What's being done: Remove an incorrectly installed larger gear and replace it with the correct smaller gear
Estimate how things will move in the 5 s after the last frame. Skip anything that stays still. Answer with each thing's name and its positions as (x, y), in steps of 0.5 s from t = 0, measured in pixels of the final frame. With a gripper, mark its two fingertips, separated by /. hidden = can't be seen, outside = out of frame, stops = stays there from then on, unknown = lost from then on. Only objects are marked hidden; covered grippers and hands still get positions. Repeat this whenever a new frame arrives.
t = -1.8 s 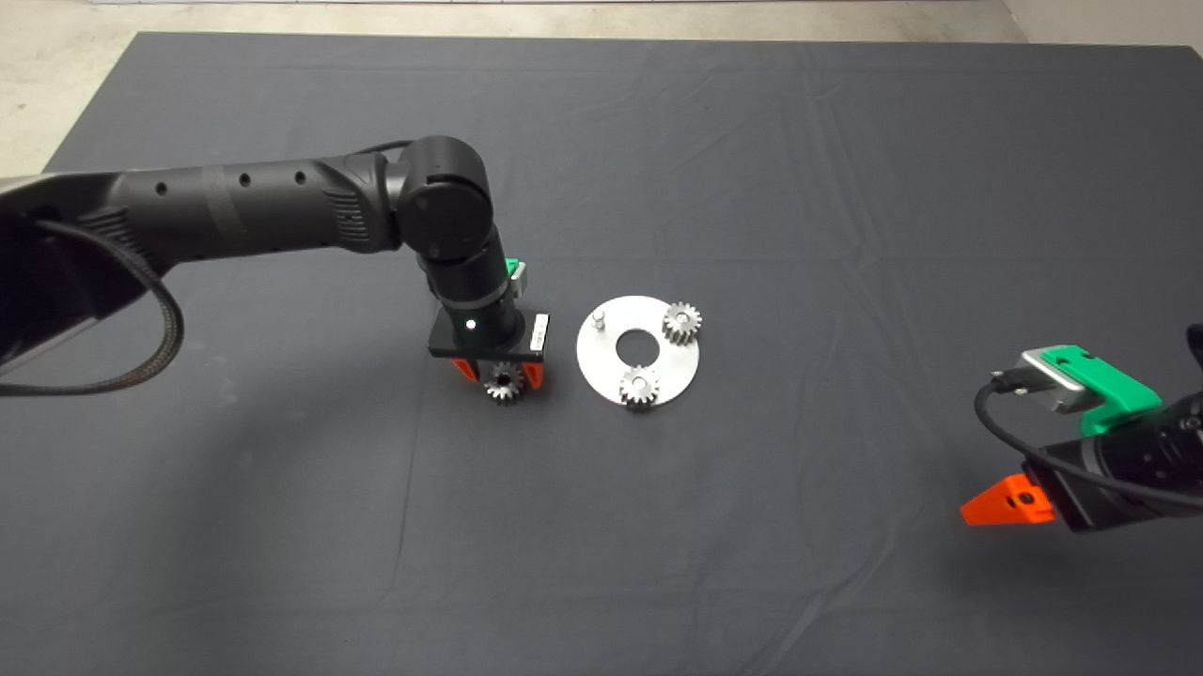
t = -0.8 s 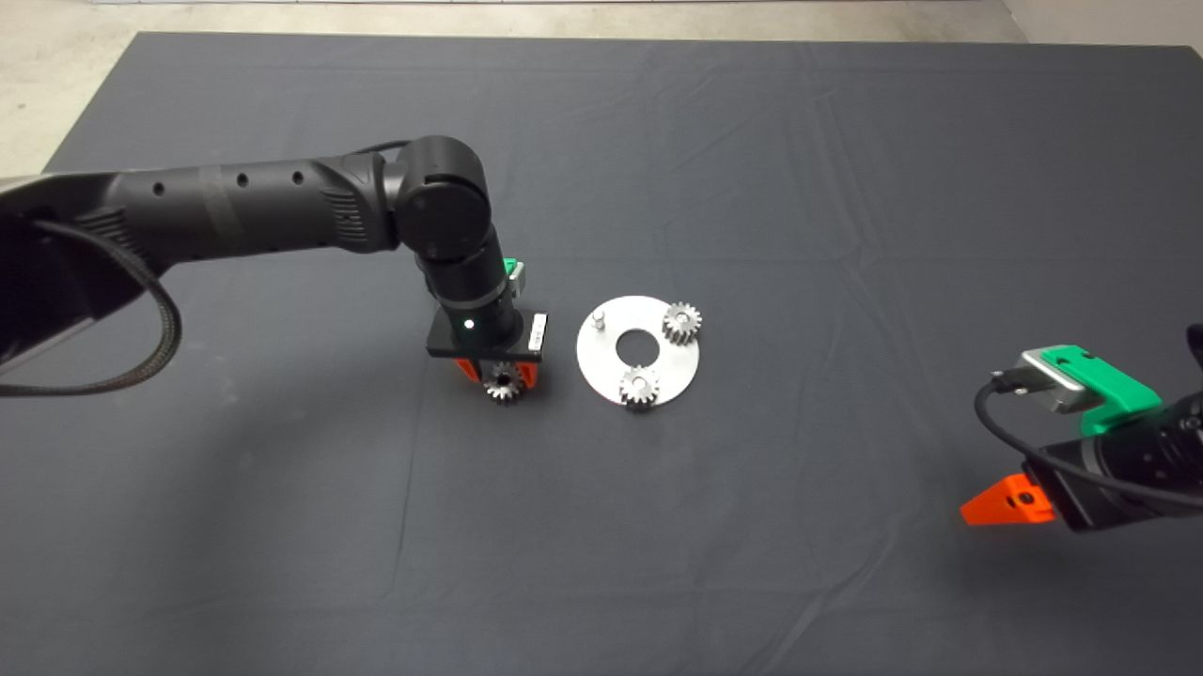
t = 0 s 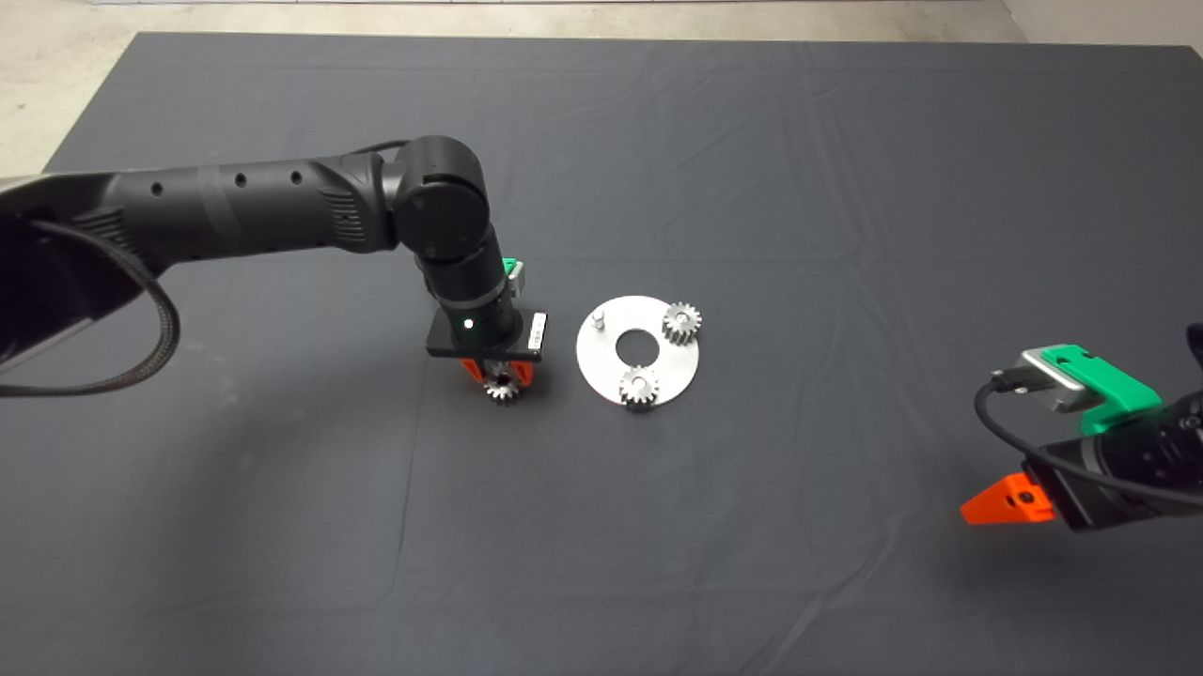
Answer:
small silver gear: (502, 383) (502, 383) (502, 383) (502, 383) (503, 374) (514, 361) (544, 357) (574, 346) (583, 327) (577, 307) (573, 289)
robot's left gripper: (493, 379)/(523, 379) (494, 379)/(522, 379) (497, 379)/(522, 380) (498, 379)/(520, 380) (500, 375)/(522, 375) (516, 356)/(539, 357) (559, 359)/(582, 361) (572, 335)/(594, 337) (568, 323)/(590, 325) (567, 278)/(589, 282) (567, 282)/(590, 286)
robot's right gripper: (978, 517)/(1078, 498) (978, 517)/(1078, 498) (978, 517)/(1078, 498) (978, 517)/(1078, 498) (977, 518)/(1076, 497) (974, 511)/(1074, 493) (974, 506)/(1073, 488) (957, 496)/(1053, 480) (952, 496)/(1047, 480) (951, 490)/(1046, 476) (945, 484)/(1039, 471)

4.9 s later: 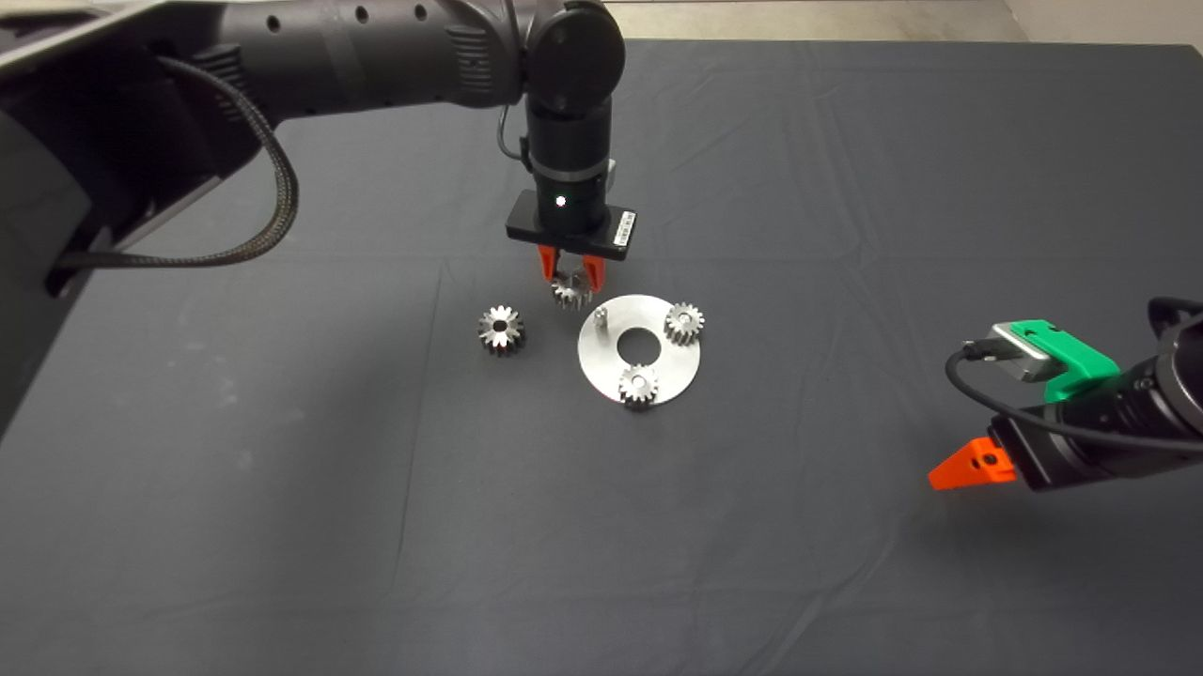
small silver gear: (571, 289) (586, 287) (594, 303) (596, 325) (595, 317) (594, 306) (595, 306) (596, 306) (600, 313) (603, 320) (603, 323)
robot's left gripper: (567, 282)/(589, 286) (582, 280)/(604, 283) (590, 286)/(612, 288) (592, 318)/(614, 320) (591, 312)/(613, 314) (590, 299)/(611, 300) (590, 299)/(612, 300) (591, 299)/(612, 301) (595, 299)/(613, 300) (600, 316)/(616, 317) (600, 316)/(616, 317)

